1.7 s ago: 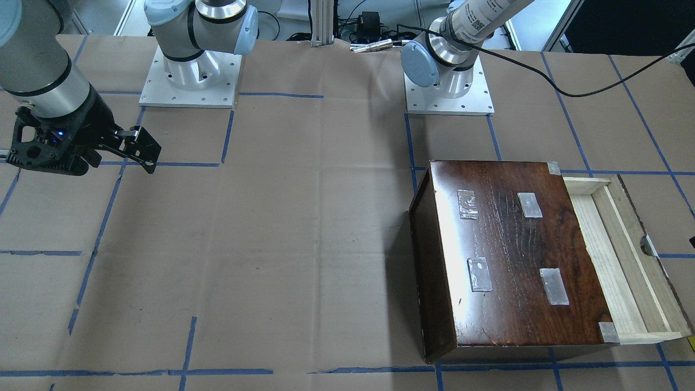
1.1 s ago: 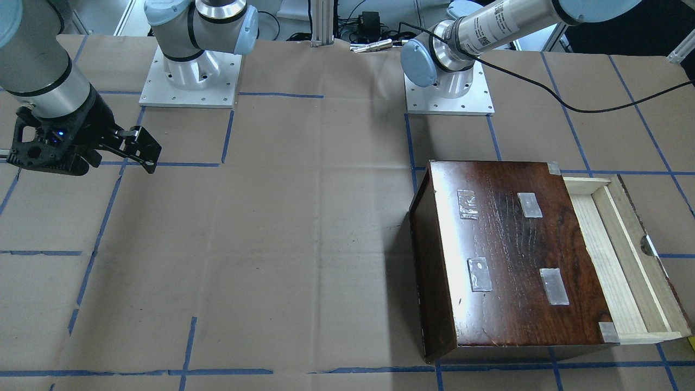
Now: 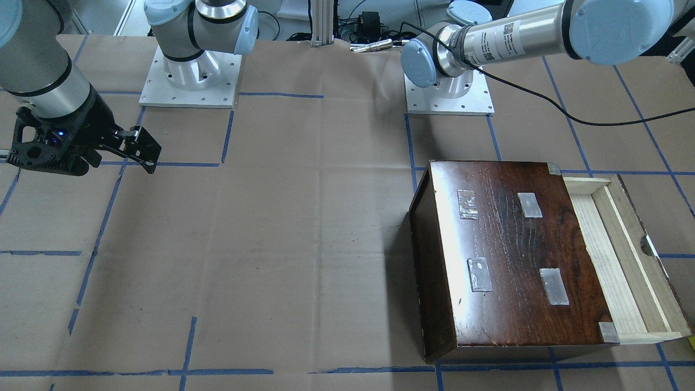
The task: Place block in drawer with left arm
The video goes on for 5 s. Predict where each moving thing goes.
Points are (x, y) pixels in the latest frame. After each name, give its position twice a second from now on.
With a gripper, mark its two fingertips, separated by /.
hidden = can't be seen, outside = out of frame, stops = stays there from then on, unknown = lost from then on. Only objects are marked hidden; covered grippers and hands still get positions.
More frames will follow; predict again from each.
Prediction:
yellow block: (694, 343) (694, 343) (694, 343) (694, 343) (694, 343) hidden hidden hidden hidden (667, 207) (643, 214)
robot's left gripper: outside outside outside outside outside outside outside outside outside/(692, 213) (675, 209)/(651, 210) (638, 214)/(614, 215)

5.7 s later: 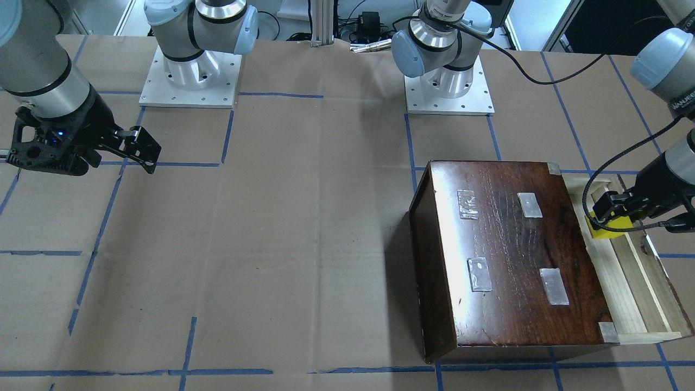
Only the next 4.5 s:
yellow block: (610, 224) (606, 235) (604, 243) stops
robot's left gripper: (617, 225)/(594, 226) (629, 223)/(593, 224) (651, 200)/(607, 203) (639, 163)/(593, 167) (595, 150)/(549, 155) (531, 143)/(483, 147) (493, 138)/(444, 139) stops

